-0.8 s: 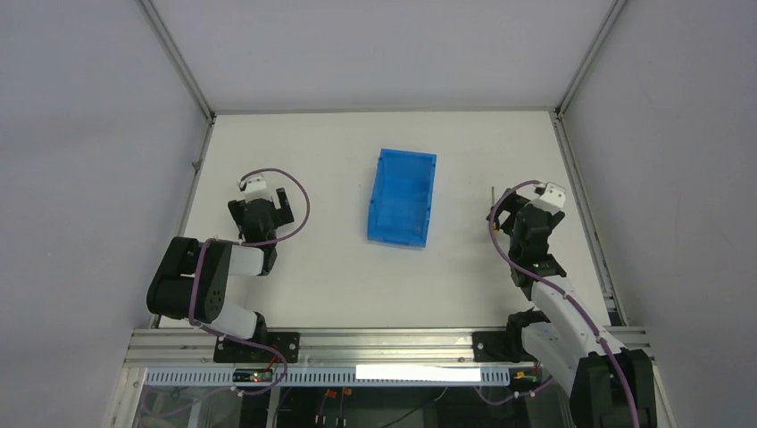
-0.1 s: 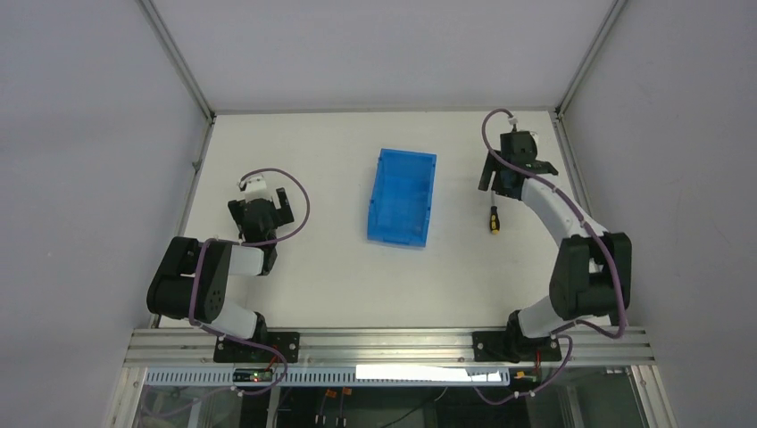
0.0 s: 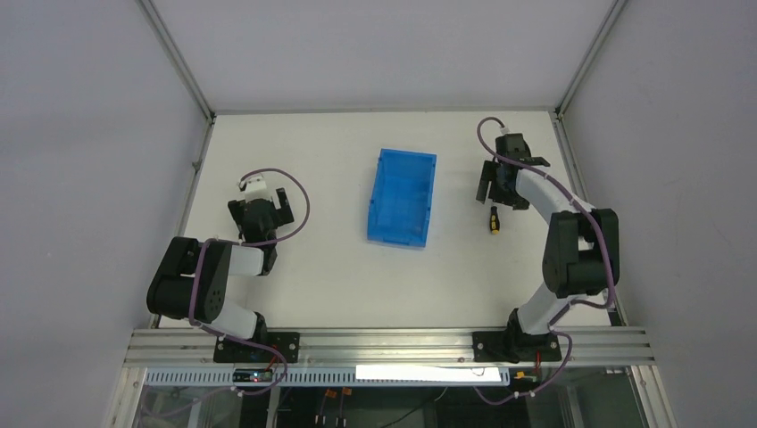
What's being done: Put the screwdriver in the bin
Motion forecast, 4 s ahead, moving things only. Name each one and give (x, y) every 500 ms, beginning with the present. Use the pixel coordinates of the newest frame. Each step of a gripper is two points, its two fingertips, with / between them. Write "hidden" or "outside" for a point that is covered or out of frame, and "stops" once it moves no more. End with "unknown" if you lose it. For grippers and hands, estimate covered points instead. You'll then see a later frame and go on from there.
black and yellow screwdriver: (493, 212) (490, 211) (494, 178) (441, 165) (402, 184) (396, 206) (400, 210) stops
right gripper: (479, 201)/(522, 209) (485, 213)/(501, 216) (490, 184)/(500, 185) (436, 171)/(447, 171) (397, 189)/(408, 189) (392, 212)/(402, 211) (401, 200)/(425, 201) (420, 175)/(470, 181) (481, 193)/(537, 207)

